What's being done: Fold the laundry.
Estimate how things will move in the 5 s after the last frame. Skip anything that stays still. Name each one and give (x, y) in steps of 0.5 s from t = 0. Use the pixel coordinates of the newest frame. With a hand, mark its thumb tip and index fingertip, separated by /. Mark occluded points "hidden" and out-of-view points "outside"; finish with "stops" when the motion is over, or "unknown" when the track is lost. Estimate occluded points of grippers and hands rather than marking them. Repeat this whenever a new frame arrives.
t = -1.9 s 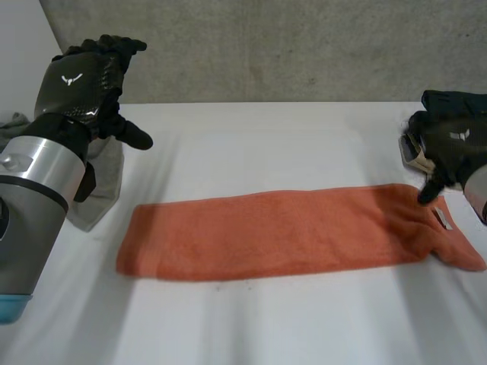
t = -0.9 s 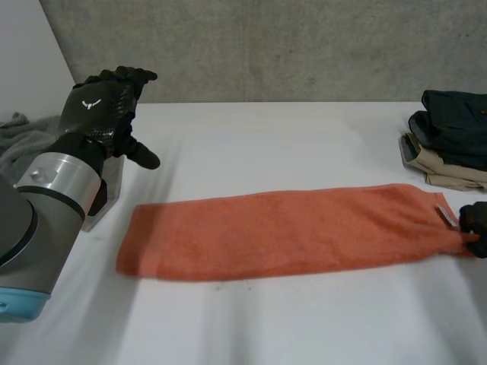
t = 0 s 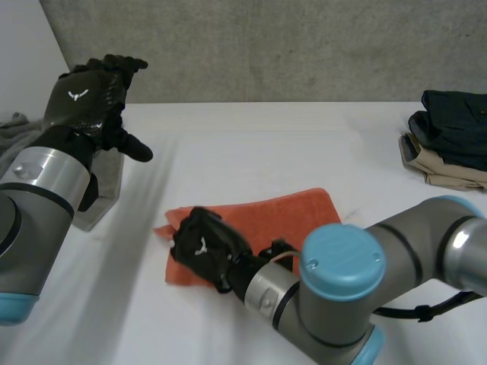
orange towel: (255, 240) (257, 245) (259, 248) (264, 249) (246, 256) (232, 261) (232, 261) (232, 261) (233, 256) (233, 240) (267, 211)
left robot hand: (150, 157)/(146, 65) (190, 224)/(201, 144) (202, 257)/(221, 184) (192, 241)/(209, 161) (171, 217)/(177, 132) (172, 231)/(169, 147) (206, 273)/(205, 197) (215, 217)/(229, 135) (221, 219)/(241, 138) (219, 223)/(238, 143) (227, 226)/(252, 142)
right robot hand: (181, 256)/(173, 243) (292, 267)/(272, 231) (355, 279)/(328, 228) (359, 262)/(345, 231) (295, 264)/(254, 218) (254, 274)/(202, 213) (273, 276)/(240, 214) (273, 274)/(231, 205) (258, 304)/(214, 248) (252, 272)/(221, 230) (249, 253)/(221, 218)

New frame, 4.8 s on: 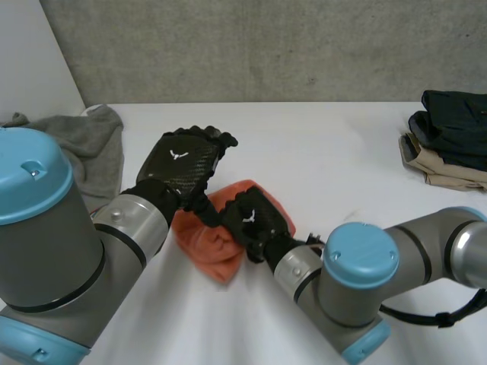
orange towel: (232, 228) (320, 185) (408, 143) (460, 118) stops
gray towel: (65, 163) (65, 163) (65, 163) (65, 163) (65, 163) (65, 163) (65, 163) (65, 163) (67, 163) (186, 158) (264, 193)
left robot hand: (215, 224)/(235, 143) (244, 228)/(276, 141) (272, 231)/(317, 140) (279, 207)/(324, 107) (254, 140)/(281, 27) (33, 181)/(51, 120) (58, 148)/(69, 105) (157, 145)/(167, 78) (77, 153)/(85, 118) (214, 148)/(224, 99) (221, 172)/(237, 95)
right robot hand: (249, 253)/(221, 218) outside outside outside outside (336, 246)/(294, 183) (348, 240)/(311, 175) (368, 215)/(345, 144) (368, 217)/(344, 146) (385, 207)/(365, 136) (388, 215)/(361, 143)

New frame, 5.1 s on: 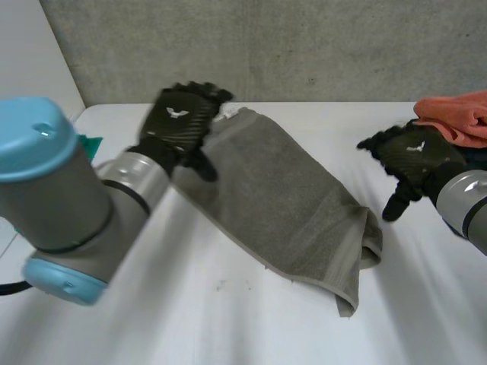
gray towel: (276, 202) (276, 202) (282, 182) (307, 188) (318, 191) (286, 131) (266, 123) (260, 172) (261, 185) (262, 196) (263, 206)
left robot hand: (213, 179)/(231, 96) (154, 203)/(180, 147) (170, 221)/(194, 158) (216, 213)/(224, 173) (136, 141)/(138, 115) (132, 63)/(133, 38) (154, 182)/(164, 151) (154, 201)/(166, 170) (161, 200)/(174, 170) (172, 179)/(186, 149) (183, 157)/(197, 129)
right robot hand: (387, 218)/(359, 146) (339, 312)/(310, 245) (345, 199)/(321, 156) (368, 106)/(345, 65) (425, 147)/(397, 107) (420, 63)/(410, 29) (379, 177)/(362, 145) (382, 203)/(368, 175) (386, 209)/(374, 179) (389, 189)/(378, 153) (393, 169)/(382, 128)

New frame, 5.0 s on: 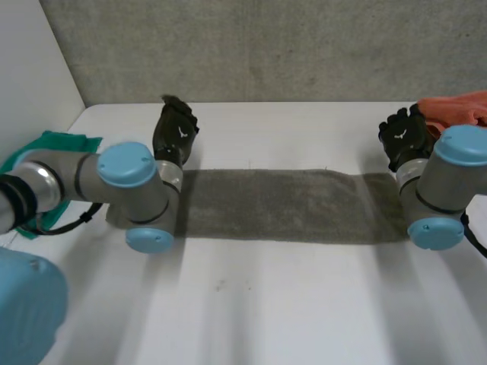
gray towel: (263, 206) (267, 205) (270, 204) (270, 202) (270, 202) (271, 203) (297, 208) (307, 213) (265, 214) (265, 216) (262, 219)
left robot hand: (183, 157)/(197, 129) (156, 165)/(167, 124) (135, 174)/(144, 124) (132, 194)/(151, 140) (123, 209)/(145, 149) (124, 207)/(145, 143) (125, 207)/(146, 140) (123, 202)/(144, 132) (161, 206)/(186, 134) (223, 216)/(250, 144) (229, 204)/(252, 129)
right robot hand: (393, 169)/(382, 128) (394, 214)/(374, 163) (397, 249)/(370, 190) (407, 243)/(383, 189) (413, 237)/(399, 205) (407, 242)/(388, 197) (433, 232)/(421, 199) (378, 210)/(367, 188) (255, 222)/(234, 184) (312, 230)/(286, 166) (307, 219)/(284, 151)

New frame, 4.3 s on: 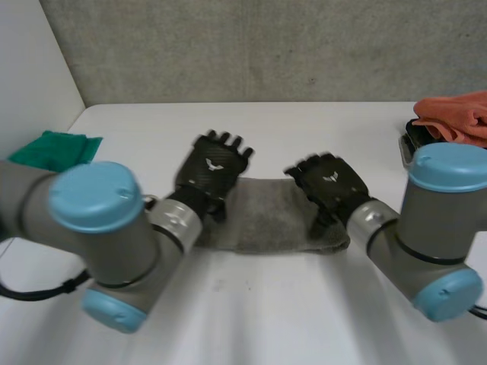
gray towel: (266, 214) (263, 218) (260, 221) (257, 224) (254, 226) (254, 226) (253, 221) (256, 205) (334, 122) (449, 95) (473, 98)
left robot hand: (220, 221)/(250, 151) (226, 209)/(251, 135) (233, 197)/(253, 120) (230, 223)/(247, 149) (225, 245)/(247, 172) (238, 209)/(268, 126) (244, 217)/(277, 134) (241, 215)/(275, 135) (253, 204)/(295, 118) (278, 212)/(334, 121) (237, 184)/(282, 91)
right robot hand: (314, 235)/(286, 172) (309, 224)/(285, 157) (304, 212)/(283, 141) (299, 221)/(279, 156) (296, 238)/(268, 177) (284, 247)/(251, 182) (268, 265)/(238, 212) (264, 236)/(241, 196) (341, 127)/(323, 88) outside outside

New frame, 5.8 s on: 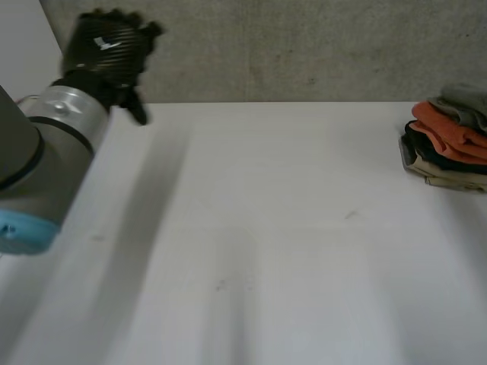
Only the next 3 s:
green towel: hidden (48, 176) (104, 187) (197, 205) (291, 224) (291, 224) (282, 217)
left robot hand: (144, 122)/(160, 29) (80, 151)/(92, 106) (92, 181)/(105, 149) (153, 212)/(171, 169) (215, 243)/(237, 189) (221, 245)/(243, 207) (186, 192)/(213, 143)
right robot hand: outside (355, 238)/(316, 173) (360, 243)/(322, 178) (368, 252)/(332, 185) (375, 260)/(342, 192) (367, 244)/(339, 180) (333, 234)/(286, 187)

